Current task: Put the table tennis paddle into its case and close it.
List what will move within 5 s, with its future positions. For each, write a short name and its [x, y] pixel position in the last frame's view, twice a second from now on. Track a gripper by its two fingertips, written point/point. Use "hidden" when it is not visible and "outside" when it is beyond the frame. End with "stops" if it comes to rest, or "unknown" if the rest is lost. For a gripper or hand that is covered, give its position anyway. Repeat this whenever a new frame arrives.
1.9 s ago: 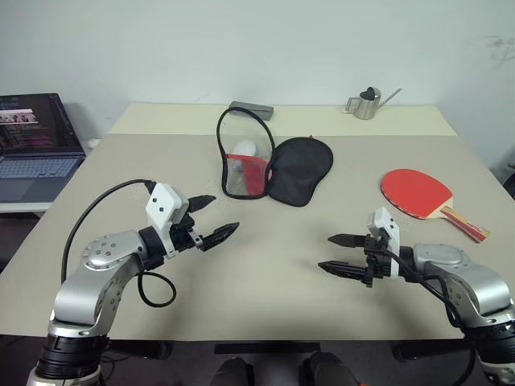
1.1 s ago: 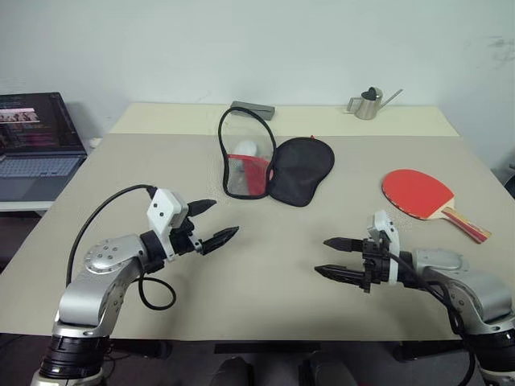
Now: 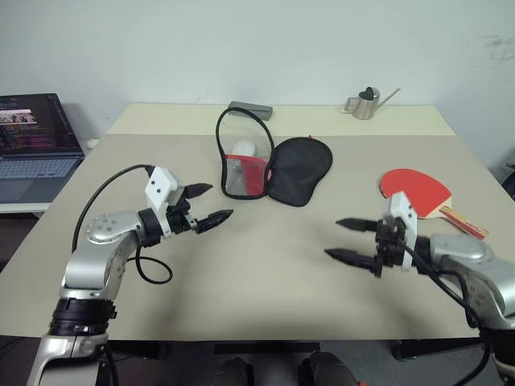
left gripper: [213, 186]/[233, 211] [214, 171]/[233, 195] [211, 167]/[229, 192] [212, 165]/[229, 190] [216, 161]/[232, 189] [220, 162]/[234, 192] [227, 175]/[237, 205] [232, 179]/[240, 210] [234, 177]/[243, 209] [236, 175]/[246, 206] [247, 171]/[256, 201]
right gripper: [336, 222]/[324, 250] [330, 199]/[320, 229] [319, 185]/[305, 213] [311, 181]/[300, 204] [303, 180]/[292, 198] [300, 184]/[292, 196] [309, 187]/[304, 195] [323, 186]/[318, 194] [318, 182]/[309, 195] [355, 170]/[335, 184] [415, 173]/[388, 187]

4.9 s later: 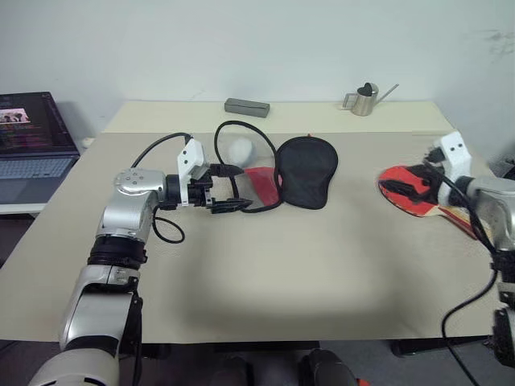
red table tennis paddle: [423, 196] [423, 196] [423, 196] [418, 197] [413, 198] [412, 201] [421, 191] [352, 160] [309, 155] [295, 160] [293, 162]
red and black paddle case: [277, 169] [277, 169] [277, 169] [274, 169] [272, 170] [274, 171] [274, 171] [273, 170] [272, 169] [270, 169] [266, 170]
white and blue plush zipper charm: [241, 152] [241, 152] [241, 152] [237, 152] [235, 153] [238, 154] [238, 154] [237, 153] [237, 152] [235, 152] [230, 152]
left gripper: [245, 171]/[253, 202] [259, 168]/[266, 199] [259, 166]/[266, 199] [258, 165]/[264, 198] [259, 165]/[266, 198] [260, 166]/[267, 198] [248, 160]/[256, 191] [227, 163]/[238, 193] [216, 162]/[228, 191] [215, 159]/[229, 188] [216, 158]/[230, 187]
right gripper: [405, 167]/[379, 183] [454, 194]/[426, 205] [465, 207]/[436, 218] [458, 214]/[431, 225] [442, 212]/[416, 224] [427, 216]/[415, 221] [432, 208]/[426, 211] [363, 180]/[357, 183] [320, 172]/[313, 176] [305, 175]/[298, 179] [301, 178]/[294, 182]

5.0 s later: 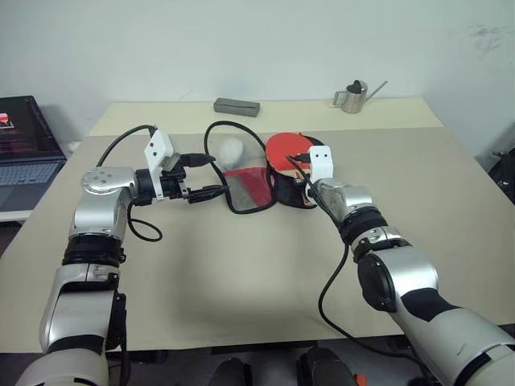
left gripper: [216, 158]/[230, 187] [216, 158]/[230, 187] [216, 158]/[231, 187] [216, 158]/[231, 187] [216, 158]/[231, 187] [218, 158]/[231, 187] [219, 159]/[233, 188] [219, 159]/[233, 188] [218, 159]/[233, 188] [219, 158]/[233, 187] [204, 161]/[222, 185]
right gripper: [301, 178]/[294, 182] [300, 179]/[293, 183] [298, 179]/[290, 183] [297, 179]/[287, 183] [296, 180]/[287, 184] [296, 181]/[288, 185] [296, 181]/[288, 185] [298, 180]/[289, 184] [300, 176]/[279, 180] [305, 156]/[280, 159] [323, 169]/[301, 181]

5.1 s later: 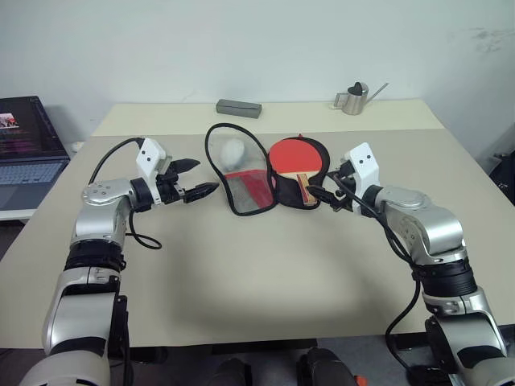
red and black paddle case: [269, 170] [273, 170] [276, 170] [277, 169] [294, 164] [303, 169] stops
left gripper: [200, 162]/[220, 184] [188, 158]/[210, 178] [193, 170]/[216, 180] [209, 168]/[231, 176] [241, 156]/[264, 168] [277, 160]/[297, 177] [294, 160]/[314, 176] [284, 150]/[302, 167] [250, 148]/[266, 171] [228, 151]/[243, 175] [220, 152]/[236, 175]
right gripper: [327, 174]/[306, 187] [336, 161]/[311, 177] [344, 166]/[317, 182] [354, 165]/[326, 179] [369, 168]/[340, 182] [389, 179]/[356, 191] [399, 179]/[364, 189] [382, 170]/[351, 181] [357, 165]/[331, 176] [343, 166]/[319, 175] [335, 171]/[314, 177]

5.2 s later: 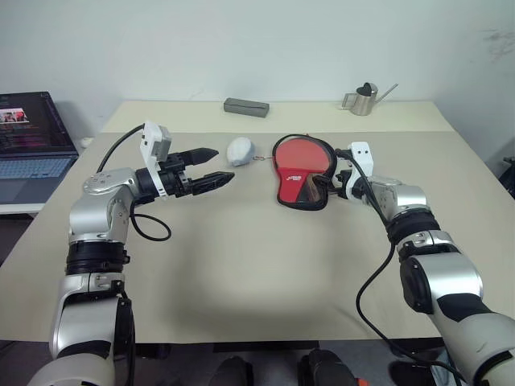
red table tennis paddle: [305, 166] [300, 165] [300, 165] [299, 165] [301, 169] [307, 189] [311, 216] [314, 236] [317, 256] [319, 257] [320, 247]
red and black paddle case: [306, 171] [300, 170] [299, 170] [299, 170] [301, 174] [306, 195] [310, 224] [313, 245] [317, 266] [320, 267] [322, 256]
white and blue plush zipper charm: [241, 152] [236, 152] [236, 152] [236, 152] [238, 152] [249, 157] [269, 171] [270, 187] [270, 201] [265, 207] [254, 210]
left gripper: [219, 152]/[235, 174] [220, 152]/[236, 174] [220, 154]/[236, 176] [221, 162]/[236, 184] [227, 181]/[239, 206] [242, 210]/[246, 240] [250, 246]/[248, 281] [253, 260]/[247, 297] [259, 268]/[249, 308] [262, 270]/[251, 310] [262, 266]/[254, 306]
right gripper: [332, 174]/[312, 178] [324, 179]/[308, 183] [314, 178]/[304, 182] [313, 182]/[308, 182] [315, 186]/[310, 185] [325, 208]/[320, 206] [330, 241]/[325, 237] [335, 265]/[330, 261] [340, 288]/[335, 284] [346, 278]/[333, 280] [353, 247]/[327, 263]

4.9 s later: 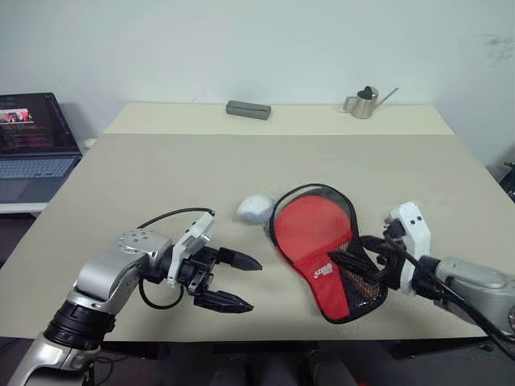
red table tennis paddle: [323, 243] [311, 264] stops
red and black paddle case: [325, 252] [311, 274] stops
white and blue plush zipper charm: [255, 209] [250, 215] [250, 215] [250, 215] [250, 215] [250, 215] [250, 215] [252, 216] [253, 217] [256, 221] [257, 224]
left gripper: [262, 268]/[253, 308] [261, 259]/[256, 297] [262, 257]/[257, 294] [240, 224]/[243, 255] [229, 213]/[235, 242] [219, 201]/[228, 230] [216, 190]/[228, 217] [232, 193]/[240, 222] [245, 195]/[250, 224] [252, 209]/[253, 225] [256, 218]/[256, 226]
right gripper: [354, 240]/[327, 253] [347, 277]/[328, 301] [362, 258]/[339, 280] [331, 220]/[317, 251] [317, 223]/[304, 253] [303, 226]/[291, 256] [291, 228]/[280, 257] stops

